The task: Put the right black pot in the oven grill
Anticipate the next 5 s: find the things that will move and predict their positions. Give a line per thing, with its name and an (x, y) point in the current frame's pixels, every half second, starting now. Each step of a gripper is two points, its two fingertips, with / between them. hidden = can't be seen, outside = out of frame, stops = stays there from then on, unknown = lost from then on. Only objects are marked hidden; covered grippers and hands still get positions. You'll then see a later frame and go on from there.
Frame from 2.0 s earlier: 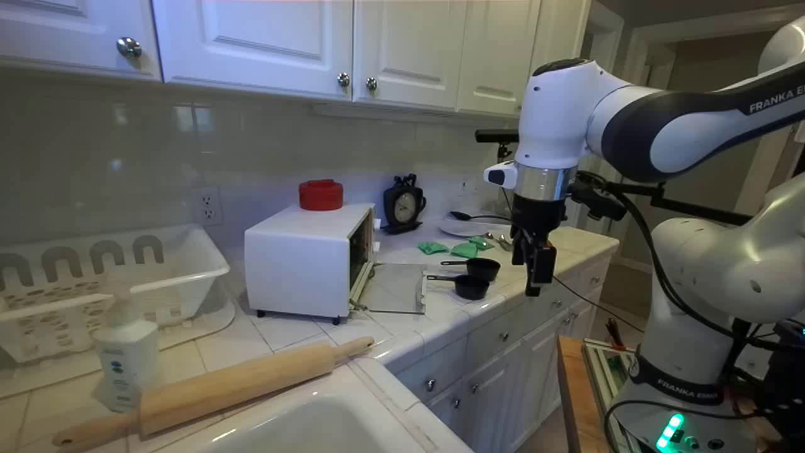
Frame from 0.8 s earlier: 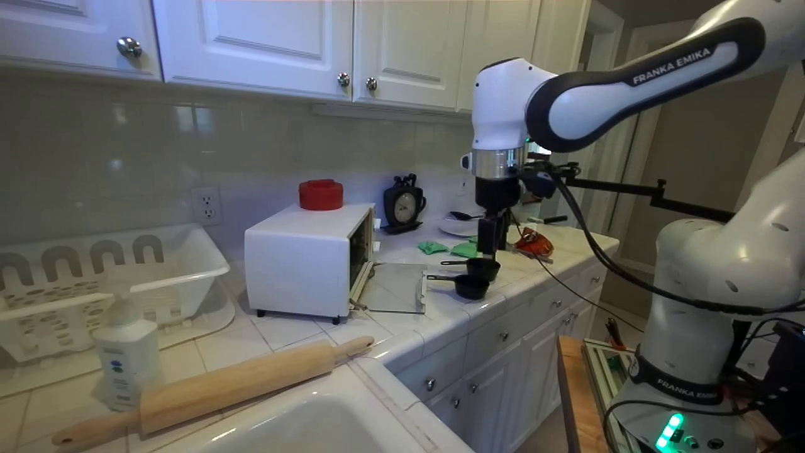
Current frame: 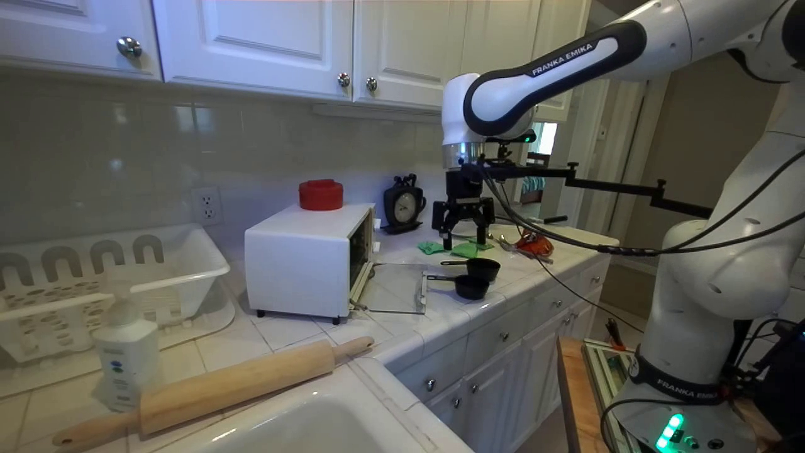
gripper: (480, 244)/(449, 249) (476, 243)/(440, 243) (465, 237)/(430, 231) (471, 235)/(442, 225) (477, 236)/(453, 226) (477, 237)/(453, 226) (471, 235)/(452, 227) (461, 241)/(451, 234) (455, 249)/(450, 241) (454, 257)/(452, 248) (453, 262)/(453, 254)

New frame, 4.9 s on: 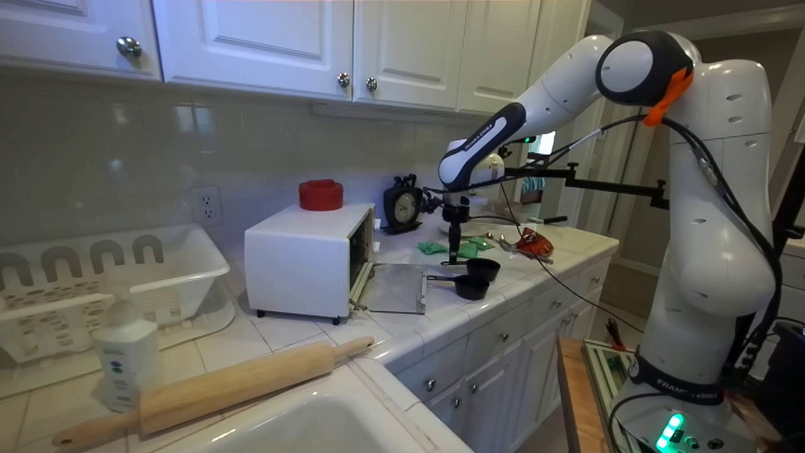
small black pot with handle: (477, 268) (477, 268) (477, 268) (477, 267) (479, 256) (482, 245) (483, 240) (480, 239) (472, 241) (465, 239) (448, 238)
gripper: (453, 262)/(453, 254) (454, 265)/(454, 258) (456, 268)/(456, 261) (457, 269)/(457, 266) (456, 264)/(456, 261) (466, 248)/(463, 245) (478, 242)/(471, 240) (478, 247)/(470, 247) (478, 251)/(469, 252) (478, 250)/(469, 251) (462, 245)/(454, 247)

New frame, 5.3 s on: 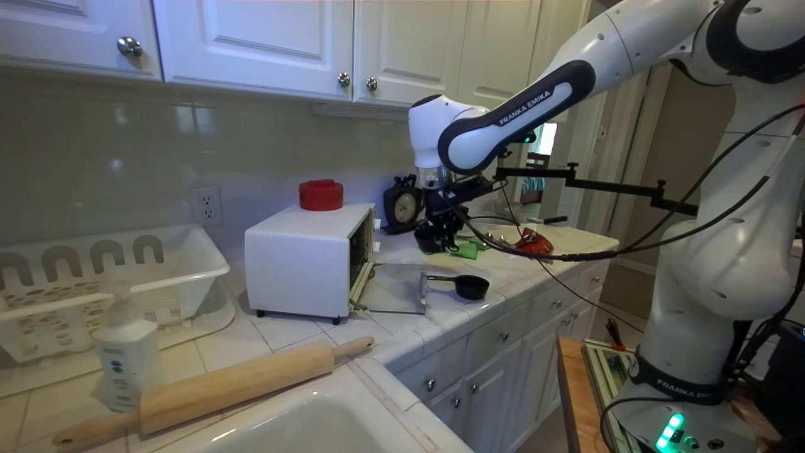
small black pot with handle: (434, 239) (405, 242) (385, 250) (380, 253) (376, 255) (368, 258) (356, 262) (351, 262) (347, 263) stops
gripper: (450, 245)/(443, 249) (426, 245)/(421, 249) (407, 250)/(405, 255) (402, 250)/(400, 255) (400, 254)/(399, 259) (391, 257)/(389, 262) (380, 260)/(378, 265) (368, 260)/(366, 264) (363, 256)/(359, 266) (379, 249)/(370, 267) (402, 249)/(395, 264)

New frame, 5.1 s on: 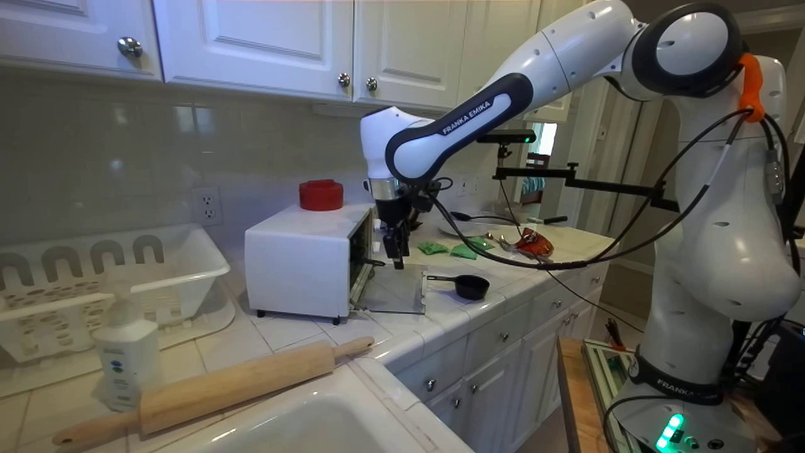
gripper: (405, 254)/(400, 267) (402, 267)/(401, 269) (388, 269)/(388, 270) (382, 271)/(382, 271) (374, 268)/(374, 269) (369, 265)/(368, 265) (366, 267)/(366, 267) (358, 264)/(358, 265) (359, 265)/(359, 265) (389, 264)/(389, 265) (423, 242)/(419, 251)

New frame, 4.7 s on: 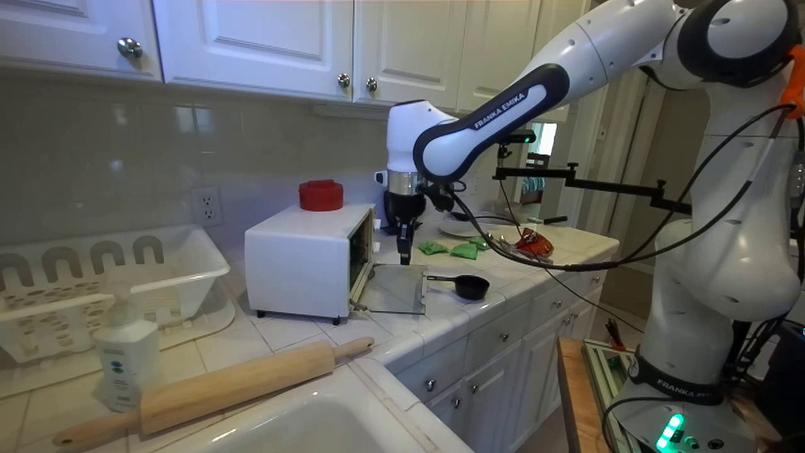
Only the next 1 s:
gripper: (406, 258)/(405, 262) (435, 227)/(426, 239) (443, 200)/(425, 212)

